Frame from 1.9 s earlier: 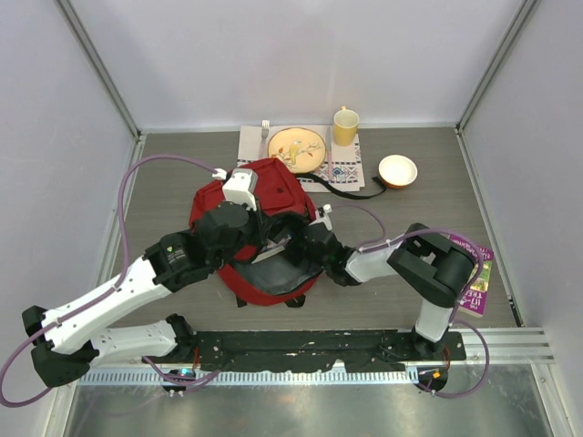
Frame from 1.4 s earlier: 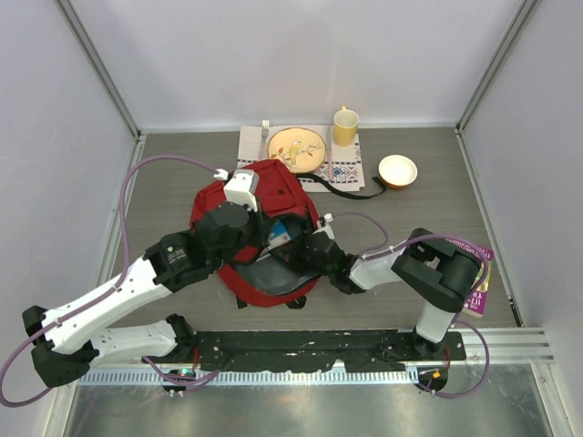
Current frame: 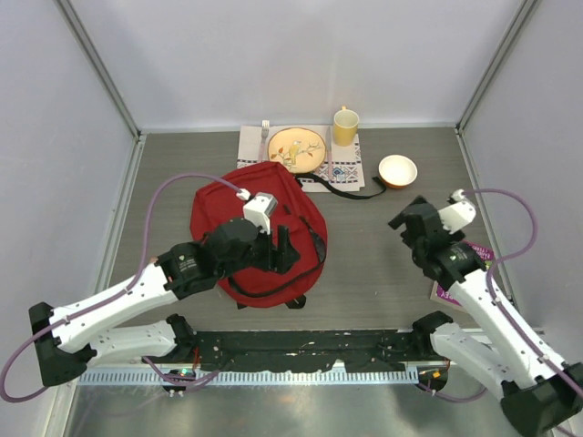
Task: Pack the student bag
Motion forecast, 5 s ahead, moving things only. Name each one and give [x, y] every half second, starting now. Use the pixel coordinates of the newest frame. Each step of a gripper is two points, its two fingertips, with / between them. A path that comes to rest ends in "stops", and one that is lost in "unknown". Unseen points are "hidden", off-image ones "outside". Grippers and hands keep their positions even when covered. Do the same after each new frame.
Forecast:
purple paperback book: [463, 275] [463, 275] [462, 275] [452, 266] [426, 244] [419, 239] [413, 235] [413, 234] [412, 232] [404, 240] [381, 228]
robot's left gripper: [278, 247]/[299, 254] [283, 246]/[305, 254] [284, 246]/[311, 256] [286, 246]/[314, 256] [317, 233]/[346, 242] [364, 226]/[392, 233] [386, 233]/[410, 238] [392, 233]/[403, 234] [403, 231]/[406, 231] [398, 236]/[401, 236] [369, 216]/[372, 216]
robot's right gripper: [402, 217]/[426, 241] [469, 250]/[482, 281] [488, 266]/[495, 298] [471, 257]/[476, 287] [434, 235]/[447, 259] [425, 231]/[439, 253] [418, 228]/[432, 249] [416, 228]/[431, 249] [416, 228]/[431, 249] [412, 235]/[428, 258] [403, 229]/[416, 251]

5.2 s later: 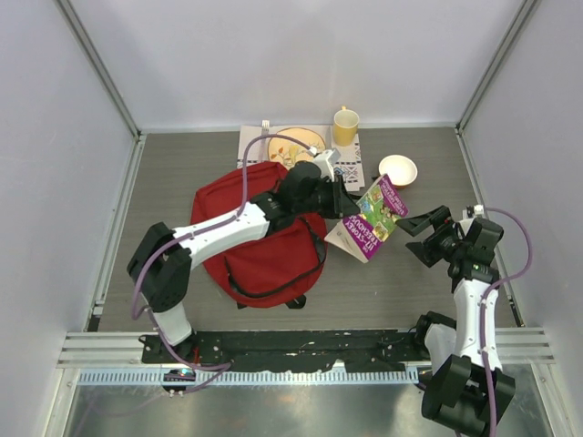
purple paperback book: [370, 219] [371, 218] [375, 210] [376, 213] [370, 211] [353, 229] [346, 229] [273, 217] [276, 221] [266, 213] [265, 218]
robot's left gripper: [357, 210]/[360, 210] [352, 209]/[354, 209] [354, 205]/[356, 204] [328, 202]/[346, 202] [328, 205]/[348, 208] [341, 200]/[352, 203] [338, 204]/[341, 204] [255, 199]/[260, 197] [260, 203]/[264, 200] [246, 197]/[250, 194] [244, 204]/[248, 201]
robot's right gripper: [398, 222]/[406, 243] [386, 218]/[390, 237] [372, 205]/[372, 219] [370, 210]/[370, 213] [362, 212]/[361, 214] [347, 230]/[346, 230] [343, 224]/[348, 226] [345, 233]/[355, 242] [305, 255]/[313, 265] [289, 246]/[297, 256] [299, 247]/[304, 257]

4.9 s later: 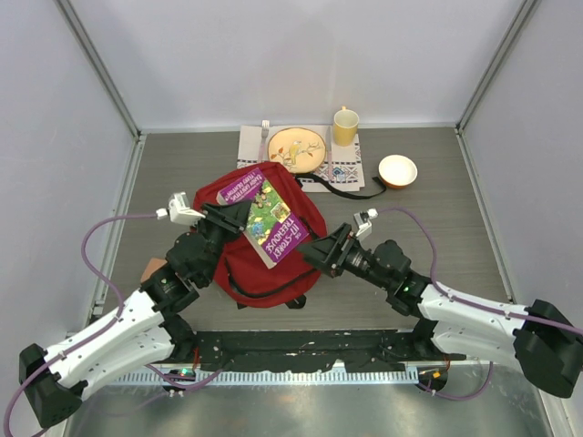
purple paperback book: [264, 218] [268, 219] [278, 214] [320, 212] [353, 221] [386, 230] [381, 237] [371, 243] [347, 251] [321, 266] [299, 263]
robot's left gripper: [244, 203]/[248, 199] [250, 204]/[253, 201] [250, 201]/[253, 198] [248, 209]/[273, 200] [285, 261]/[310, 276] [287, 272]/[303, 282] [289, 271]/[298, 277] [290, 263]/[290, 263] [273, 225]/[273, 225] [272, 221]/[272, 221] [278, 225]/[278, 225]
robot's right gripper: [298, 246]/[302, 257] [290, 245]/[296, 256] [283, 234]/[283, 237] [326, 231]/[329, 234] [391, 238]/[396, 242] [387, 249]/[392, 253] [382, 256]/[387, 260] [377, 260]/[381, 264] [349, 268]/[353, 271] [334, 282]/[337, 284] [310, 276]/[312, 280]

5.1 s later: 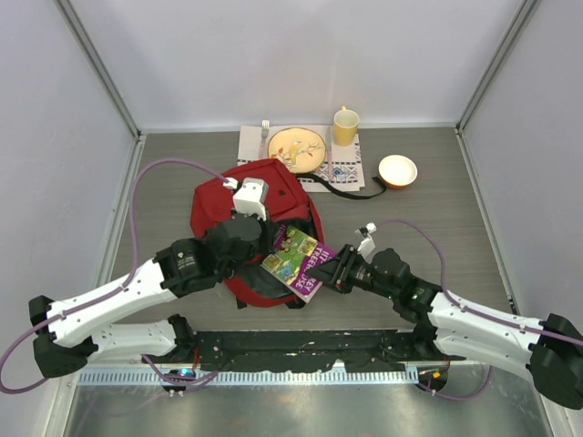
purple paperback book: [292, 259] [282, 244] hidden [262, 229] [264, 229] [262, 222] [261, 221] [263, 222] [264, 222] hidden hidden
robot's left gripper: [279, 225]/[279, 225] [283, 225]/[283, 225] [280, 226]/[280, 226] [263, 228]/[263, 228] [267, 230]/[267, 230] [268, 231]/[268, 231] [266, 233]/[266, 233] [273, 240]/[273, 240] [276, 244]/[276, 244] [283, 255]/[283, 255] [285, 274]/[308, 282]
robot's right gripper: [306, 272]/[309, 275] [290, 252]/[292, 256] [268, 233]/[270, 238] [263, 241]/[269, 254] [273, 255]/[278, 263] [253, 238]/[255, 242] [286, 254]/[296, 258] [328, 268]/[345, 275] [318, 270]/[335, 277] [326, 274]/[326, 274] [332, 273]/[332, 273]

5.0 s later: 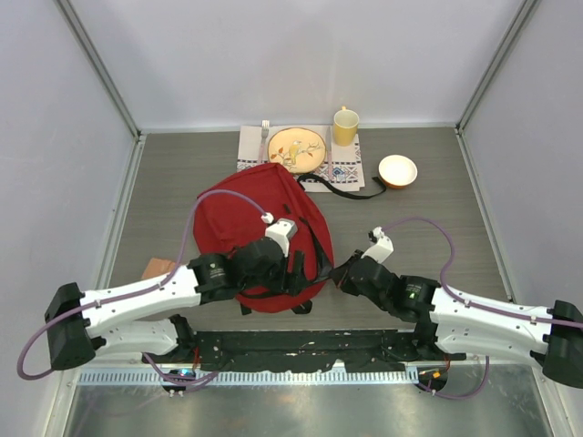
red backpack: [263, 239] [272, 239] [288, 239] [295, 239] stops
robot's left gripper: [286, 274]/[308, 282] [252, 258]/[281, 262] [233, 274]/[262, 269] [240, 272]/[266, 262] [252, 265]/[266, 254] [255, 258]/[267, 247] [247, 264]/[255, 255] [249, 268]/[264, 253] [257, 263]/[266, 254] [261, 260]/[263, 258] [238, 274]/[248, 258]
robot's right gripper: [332, 273]/[332, 273] [344, 267]/[344, 267] [377, 242]/[377, 242] [364, 237]/[380, 244] [357, 248]/[370, 256] [345, 253]/[357, 259] [338, 255]/[350, 261] [330, 258]/[343, 262] [322, 261]/[336, 265] [314, 265]/[328, 269] [299, 273]/[315, 274]

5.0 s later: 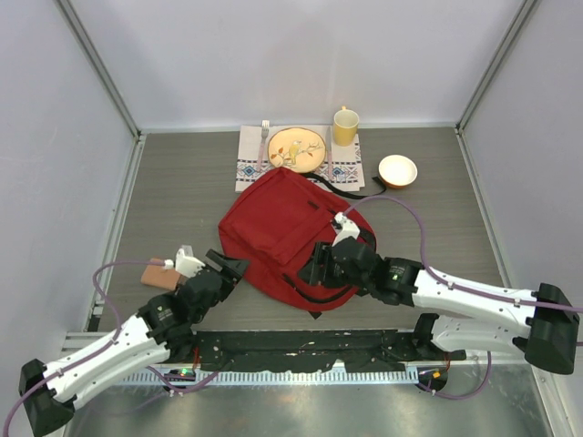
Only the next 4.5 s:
robot's left gripper: [236, 277]/[248, 262] [247, 280]/[262, 263] [257, 272]/[266, 261] [258, 265]/[258, 265] [251, 267]/[251, 267] [253, 269]/[253, 269] [251, 269]/[251, 269] [250, 272]/[250, 272] [245, 275]/[252, 269] [249, 286]/[266, 272]
robot's right gripper: [298, 273]/[314, 274] [286, 277]/[302, 276] [286, 275]/[298, 274] [290, 274]/[301, 273] [287, 274]/[297, 272] [286, 278]/[289, 277] [292, 276]/[292, 276] [308, 279]/[308, 279] [314, 277]/[314, 277] [314, 277]/[314, 277]

